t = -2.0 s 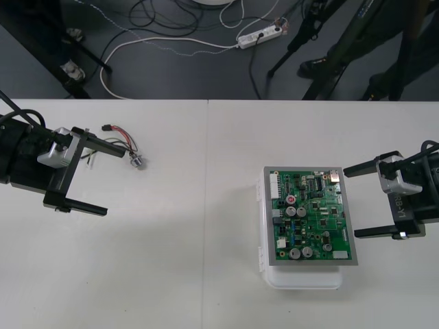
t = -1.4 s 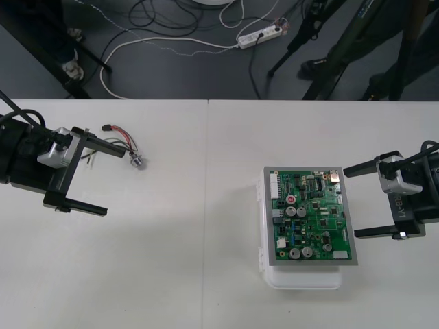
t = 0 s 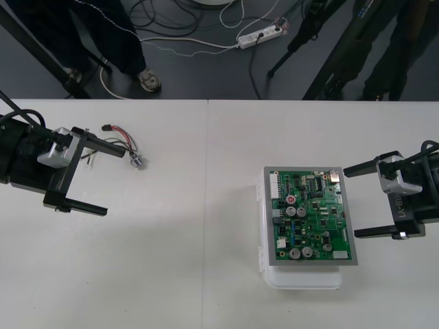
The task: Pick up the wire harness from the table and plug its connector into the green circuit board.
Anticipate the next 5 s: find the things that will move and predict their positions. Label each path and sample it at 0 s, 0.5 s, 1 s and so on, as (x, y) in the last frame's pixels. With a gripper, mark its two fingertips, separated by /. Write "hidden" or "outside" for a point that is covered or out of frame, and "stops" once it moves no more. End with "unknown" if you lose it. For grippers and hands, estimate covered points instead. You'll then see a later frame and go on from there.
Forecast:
robot's left gripper: (103, 212)/(120, 161) (103, 212)/(120, 161) (103, 212)/(120, 161) (103, 212)/(120, 161) (105, 225)/(123, 174) (102, 227)/(119, 177) (94, 216)/(111, 169) (71, 198)/(96, 156) (63, 168)/(97, 144) (69, 153)/(104, 148) (77, 148)/(107, 161)
robot's right gripper: (354, 227)/(345, 174) (354, 227)/(345, 174) (354, 227)/(345, 174) (354, 227)/(345, 174) (354, 227)/(345, 175) (349, 239)/(339, 187) (347, 244)/(337, 192) (346, 237)/(336, 186) (349, 218)/(336, 167) (342, 205)/(330, 155) (326, 199)/(316, 148)

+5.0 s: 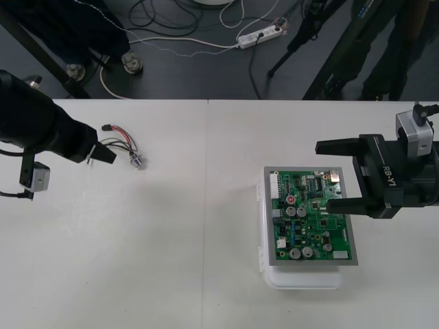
robot's left gripper: (77, 148)/(107, 161) (103, 139)/(112, 177) (113, 139)/(103, 179) (123, 136)/(106, 171) (133, 142)/(113, 173) (135, 143)/(113, 171) (137, 150)/(114, 175) (141, 149)/(118, 174) (147, 147)/(124, 172) (142, 148)/(118, 171) (137, 151)/(120, 168)
robot's right gripper: (326, 199)/(316, 148) (323, 199)/(315, 143) (317, 194)/(312, 141) (311, 180)/(307, 130) (308, 173)/(306, 123) (306, 173)/(304, 123) (305, 173)/(303, 124) (303, 174)/(303, 123) (299, 174)/(299, 123) stops

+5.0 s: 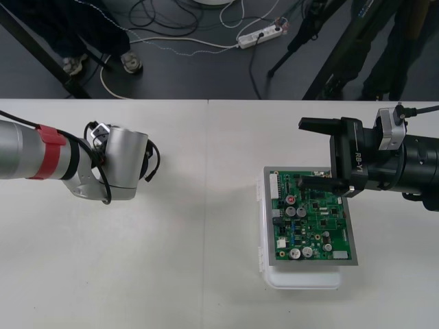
wire harness: (115, 145) (117, 144) hidden hidden (137, 120) (144, 112) (142, 113) (140, 114) (146, 124) (164, 145) (181, 166)
robot's left gripper: (137, 151)/(120, 168) (133, 158)/(125, 166) (140, 156)/(133, 163) (153, 135)/(148, 144) (151, 111)/(148, 123) (158, 87)/(160, 99) (152, 73)/(157, 83) (131, 76)/(136, 81) (124, 97)/(128, 94) (133, 124)/(132, 115) (147, 161)/(144, 148)
robot's right gripper: (299, 174)/(299, 123) (299, 174)/(299, 123) (299, 174)/(299, 123) (301, 174)/(301, 123) (307, 174)/(306, 123) stops

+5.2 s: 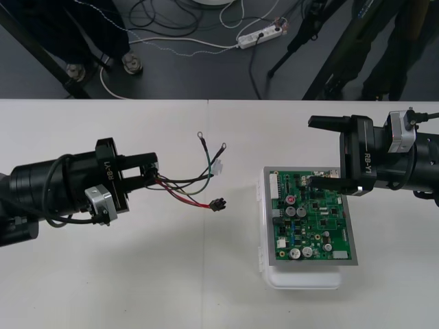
wire harness: (188, 175) (199, 178) (209, 194) (230, 228) (243, 253) (252, 269) (252, 265) (252, 261) (265, 267) (271, 264) (270, 265)
robot's left gripper: (157, 178)/(155, 163) (173, 207)/(172, 189) (185, 235)/(186, 219) (204, 276)/(209, 259) (204, 306)/(212, 294) (217, 311)/(224, 304) (220, 301)/(227, 294) (210, 304)/(222, 298) (219, 315)/(229, 310) (226, 306)/(234, 303) (225, 306)/(233, 303)
robot's right gripper: (308, 174)/(308, 121) (308, 174)/(308, 121) (308, 174)/(308, 121) (308, 174)/(308, 121) (308, 174)/(308, 121) (308, 174)/(308, 121) (308, 174)/(308, 121) (310, 173)/(311, 119) (328, 167)/(326, 112) (354, 156)/(345, 102) (372, 154)/(358, 98)

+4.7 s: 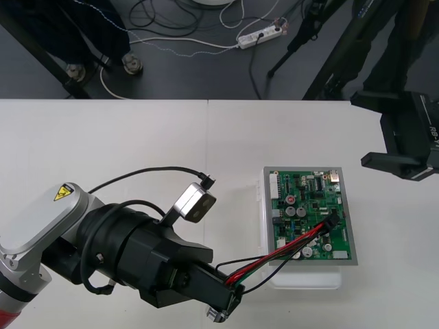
robot's right gripper: (364, 152)/(354, 97) (368, 166)/(347, 111) (366, 179)/(340, 117) (352, 210)/(317, 144) (360, 236)/(317, 162) (365, 244)/(316, 169) (364, 249)/(312, 171) (367, 270)/(311, 186) (367, 271)/(311, 187) (344, 238)/(329, 215) (339, 230)/(334, 222)

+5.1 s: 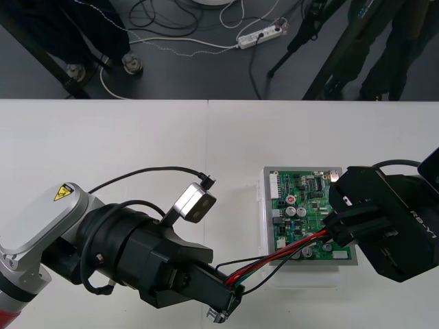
wire harness: (272, 267) (276, 263) (279, 260) (276, 251) (273, 229) (287, 220) (294, 211) (289, 210) (272, 180) (262, 166) (259, 162)
robot's left gripper: (225, 306)/(233, 303) (221, 304)/(239, 298) (222, 299)/(245, 291) (219, 280)/(241, 272) (188, 223)/(212, 216) (178, 194)/(197, 178) (180, 184)/(192, 151) (190, 180)/(198, 134) (199, 182)/(207, 126) (206, 185)/(210, 122) (210, 179)/(212, 120)
robot's right gripper: (339, 230)/(334, 222) (339, 230)/(334, 222) (339, 230)/(334, 222) (340, 230)/(334, 222) (349, 215)/(344, 206) (354, 206)/(350, 197) (343, 198)/(340, 191) (328, 194)/(326, 187) (296, 160)/(296, 153) (281, 144)/(281, 137) (273, 133)/(274, 126)

